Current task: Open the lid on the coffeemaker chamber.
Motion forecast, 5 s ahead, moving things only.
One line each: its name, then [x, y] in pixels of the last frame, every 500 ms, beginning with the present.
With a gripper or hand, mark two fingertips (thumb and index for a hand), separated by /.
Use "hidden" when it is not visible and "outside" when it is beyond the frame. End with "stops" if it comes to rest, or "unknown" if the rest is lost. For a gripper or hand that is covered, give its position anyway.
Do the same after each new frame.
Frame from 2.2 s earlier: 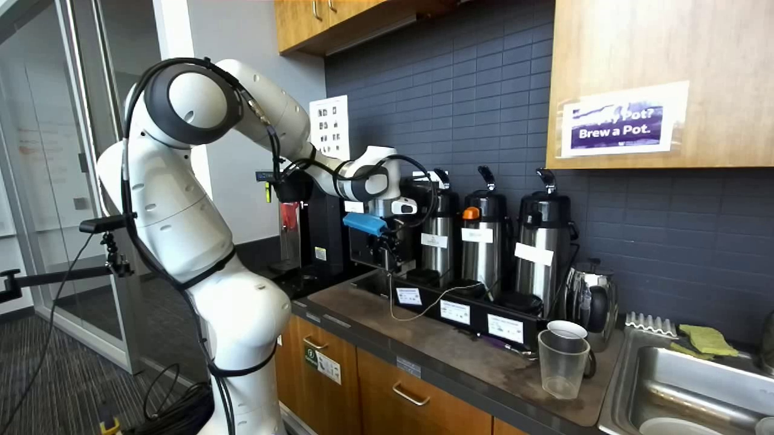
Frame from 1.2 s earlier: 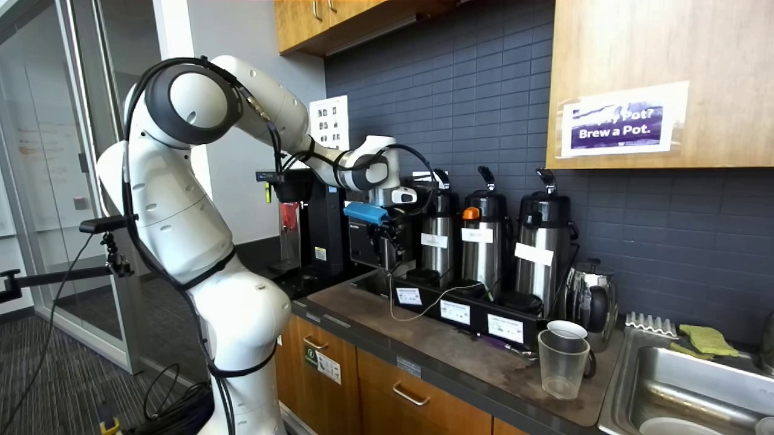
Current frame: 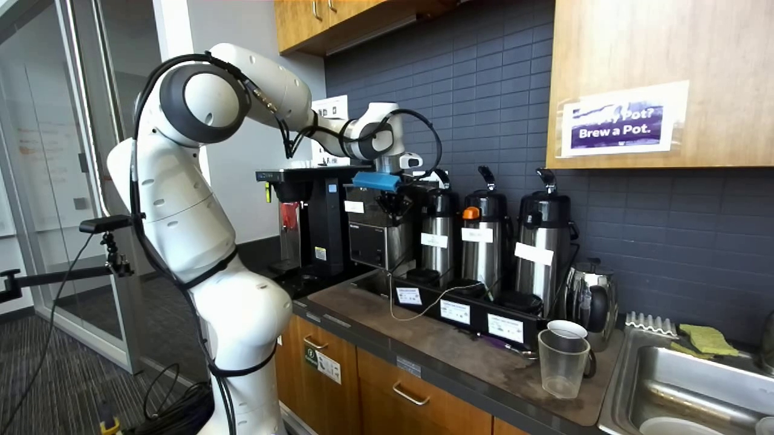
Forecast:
gripper: [396, 226]/[396, 226] [398, 214]/[398, 214] [401, 205]/[401, 205] [403, 198]/[403, 198] [401, 196]/[401, 196] [396, 192]/[396, 192] [393, 191]/[392, 190] stops

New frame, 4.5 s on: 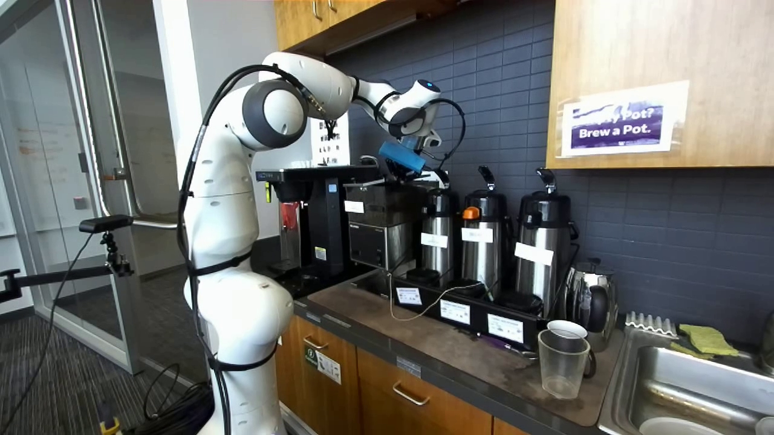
dark coffeemaker chamber lid: [391, 182] [391, 181] [391, 179] [390, 177] [389, 174] [387, 172] stops
white mug: hidden hidden hidden [99, 238] [167, 234] hidden [283, 253] stops
hand on the right: outside outside outside [83, 231]/[89, 239] [151, 226]/[156, 233] outside [284, 243]/[289, 245] [286, 226]/[290, 223] [281, 217]/[283, 215] [279, 218]/[281, 221] [278, 219]/[281, 222]
gripper: [396, 187]/[396, 187] [395, 185]/[395, 185] [394, 181]/[394, 181] [391, 177]/[391, 177] [386, 172]/[386, 172] [378, 170]/[378, 169] [367, 174]/[366, 174] [362, 174]/[362, 174] [362, 173]/[362, 173] [368, 168]/[368, 168] [388, 183]/[388, 183]

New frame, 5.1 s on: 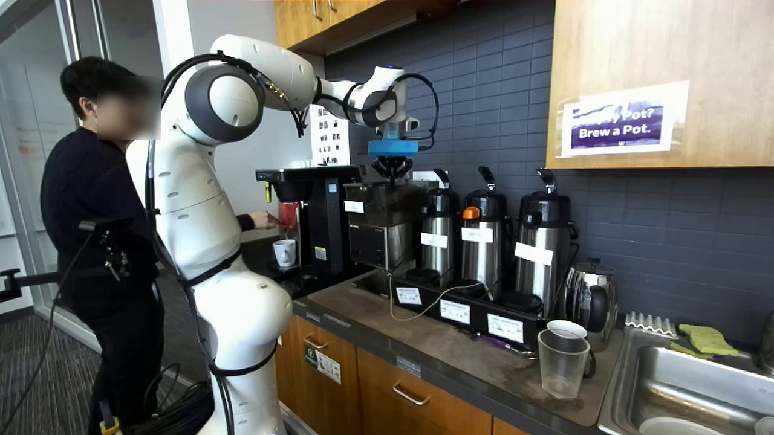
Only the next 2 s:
gripper: [392, 188]/[392, 188] [400, 211]/[400, 211] [390, 240]/[390, 240] [376, 265]/[376, 265] [366, 291]/[365, 291]

